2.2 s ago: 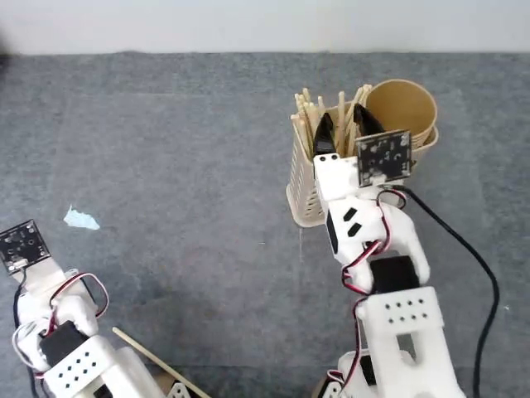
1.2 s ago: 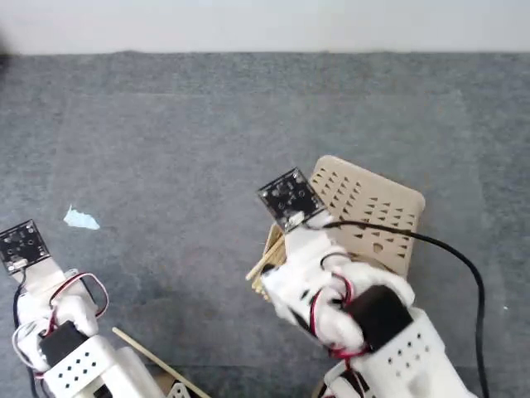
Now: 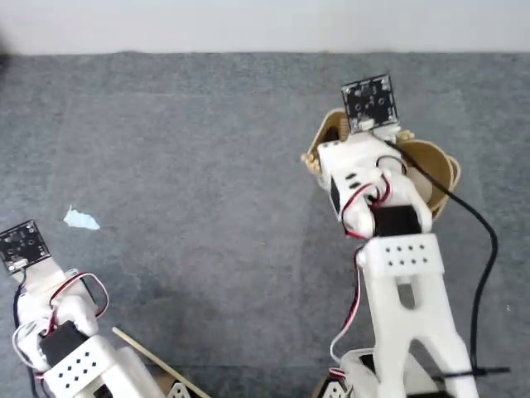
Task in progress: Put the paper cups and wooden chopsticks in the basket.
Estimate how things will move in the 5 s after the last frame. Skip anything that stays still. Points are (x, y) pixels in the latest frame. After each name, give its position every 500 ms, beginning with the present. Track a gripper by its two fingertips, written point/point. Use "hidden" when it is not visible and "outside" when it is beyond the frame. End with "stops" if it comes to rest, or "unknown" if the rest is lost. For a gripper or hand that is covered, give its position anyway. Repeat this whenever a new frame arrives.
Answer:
beige plastic basket: (383, 172) (394, 149) (400, 147) stops
stack of brown paper cups: (420, 177) (431, 149) (441, 130) stops
bundle of wooden chopsticks: (351, 155) (372, 129) (386, 118) stops
left gripper: (51, 292)/(58, 287) (51, 292)/(58, 287) (51, 292)/(58, 287) (51, 292)/(58, 287) (51, 292)/(58, 287) (51, 292)/(58, 287) (65, 300)/(71, 296) (75, 307)/(82, 303) (81, 317)/(92, 316) (93, 328)/(123, 324) (99, 332)/(135, 325)
right gripper: (333, 129)/(351, 126) (355, 89)/(372, 89) (369, 62)/(386, 65) (337, 99)/(374, 93) (290, 239)/(319, 221) (270, 286)/(296, 267) (271, 269)/(302, 251) (289, 248)/(322, 236) (294, 247)/(327, 235) (290, 244)/(323, 233) (287, 242)/(320, 231)

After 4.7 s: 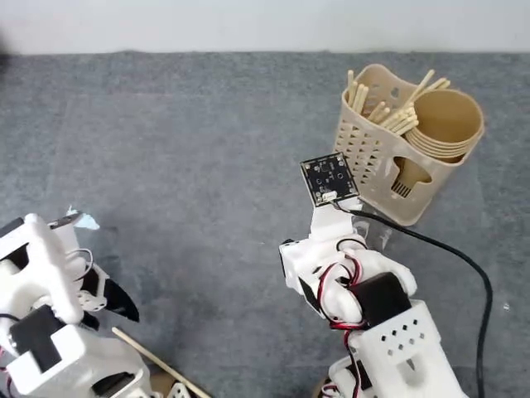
left gripper: (97, 328)/(137, 321) (101, 334)/(133, 327) (104, 339)/(128, 333) (101, 334)/(110, 331) (91, 324)/(99, 321) (88, 324)/(96, 319) (90, 332)/(99, 324) (93, 340)/(103, 330) (98, 344)/(107, 334) (104, 347)/(110, 338) (106, 346)/(111, 338)

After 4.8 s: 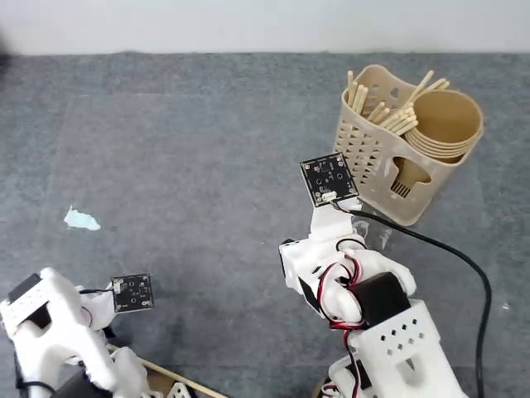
wooden chopstick: (171, 373) (172, 345) (174, 317) (177, 284) (180, 251) (183, 234) (181, 237) (181, 237) (192, 242) (205, 248) (215, 241)
left gripper: (108, 348)/(113, 340) (103, 343)/(107, 334) (99, 337)/(102, 328) (106, 311)/(106, 302) (116, 284)/(114, 274) (120, 272)/(117, 265) (70, 262)/(87, 270) (64, 269)/(82, 276) stops
right gripper: (287, 242)/(320, 231) (287, 242)/(320, 231) (287, 242)/(320, 231) (282, 245)/(314, 233) (274, 247)/(306, 232) (267, 239)/(299, 226) (253, 229)/(286, 222) (216, 217)/(249, 214) (212, 212)/(237, 211) (217, 209)/(233, 209) (218, 194)/(226, 195)

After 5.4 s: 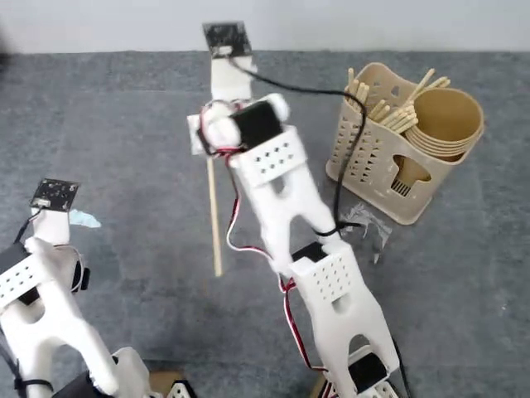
wooden chopstick: (213, 193) (291, 120) (397, 84) (404, 46) (387, 76) (374, 119) stops
left gripper: (65, 271)/(84, 279) (87, 256)/(104, 262) (105, 251)/(121, 253) (116, 255)/(131, 256) (118, 255)/(133, 257) (118, 255)/(133, 257) (117, 253)/(133, 253) (122, 254)/(138, 254) (131, 252)/(146, 253) (146, 253)/(159, 254) (156, 262)/(167, 265)
right gripper: (206, 146)/(214, 145) (289, 81)/(298, 80) (411, 31)/(420, 33) (418, 12)/(427, 14) (401, 31)/(412, 32) (377, 27)/(416, 36) (414, 45)/(452, 52) (390, 167)/(427, 171) (372, 214)/(407, 220) (362, 241)/(392, 245) (355, 258)/(383, 261)

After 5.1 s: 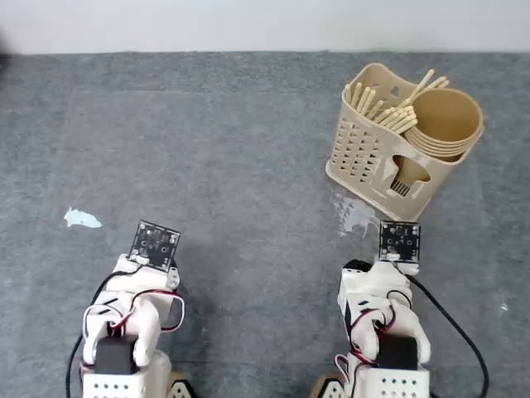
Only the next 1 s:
left gripper: (157, 264)/(169, 268) (157, 278)/(167, 282) (149, 277)/(164, 277)
right gripper: (354, 261)/(381, 264) (354, 286)/(374, 287) (354, 287)/(374, 288)

